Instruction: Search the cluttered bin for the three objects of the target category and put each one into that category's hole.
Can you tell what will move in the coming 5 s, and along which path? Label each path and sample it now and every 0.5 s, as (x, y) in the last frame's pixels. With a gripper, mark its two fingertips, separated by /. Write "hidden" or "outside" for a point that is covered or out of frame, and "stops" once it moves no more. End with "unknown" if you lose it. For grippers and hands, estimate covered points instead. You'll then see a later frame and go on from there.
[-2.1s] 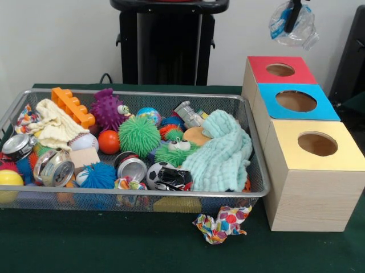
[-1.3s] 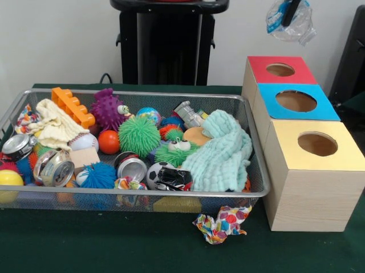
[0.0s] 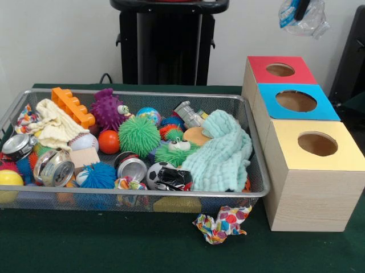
crushed clear plastic bottle: (303, 15) (325, 22) (323, 41) (318, 56) (313, 51) (302, 45) (291, 49) (284, 60) (283, 67) (284, 69) (286, 69)
gripper: (290, 14)/(289, 13) (313, 23)/(312, 22) (319, 45)/(318, 44) (308, 59)/(307, 58) (303, 52)/(303, 51) (292, 44)/(292, 43) (282, 49)/(282, 48) (275, 61)/(275, 60) (273, 68)/(273, 67) stops

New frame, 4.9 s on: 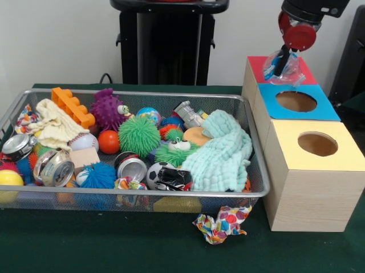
crushed clear plastic bottle: (284, 69) (293, 70) (299, 71) (305, 73) (314, 72) (329, 69) (338, 52) (330, 24) (320, 18) (308, 26) (295, 42)
gripper: (273, 70)/(273, 69) (284, 71)/(283, 70) (288, 71)/(288, 70) (294, 75)/(294, 74) (303, 73)/(303, 72) (321, 67)/(321, 66) (328, 53)/(327, 52) (323, 21)/(323, 20) (309, 12)/(309, 11) (299, 23)/(299, 22) (285, 40)/(285, 40)

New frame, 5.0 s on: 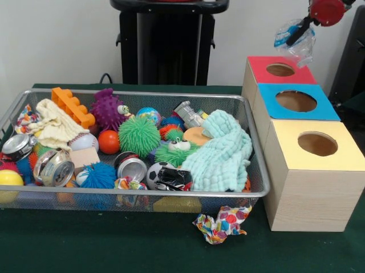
crushed clear plastic bottle: (295, 42) (283, 61) (278, 66) (279, 68) (280, 71) (281, 72) (283, 76) (289, 85) (293, 90) (293, 90) (296, 100)
gripper: (285, 40)/(285, 40) (275, 58)/(275, 57) (270, 62)/(270, 62) (271, 64)/(271, 63) (272, 67)/(272, 66) (272, 68)/(272, 67) (272, 69)/(272, 69) (281, 79)/(280, 79) (287, 88)/(287, 87) (285, 87)/(285, 86) (284, 88)/(282, 84)

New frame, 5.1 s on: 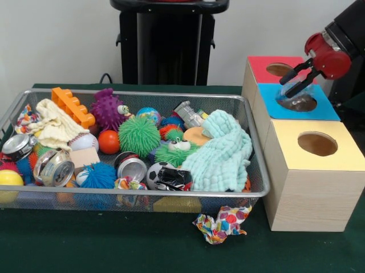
gripper: (285, 90)/(280, 81) (283, 91)/(278, 81) (280, 90)/(276, 80) (282, 88)/(278, 79) (296, 76)/(293, 68) (320, 62)/(317, 55) (308, 37)/(309, 31) outside (178, 1)/outside (138, 52)/(140, 48) (159, 72)/(158, 66)

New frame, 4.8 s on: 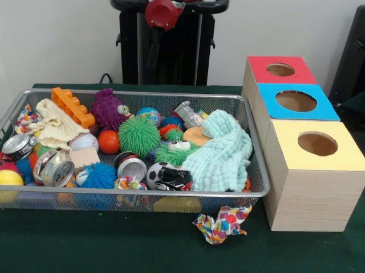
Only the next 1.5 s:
gripper: (152, 68)/(152, 63) (167, 75)/(164, 69) (166, 75)/(164, 69) (163, 70)/(159, 64)

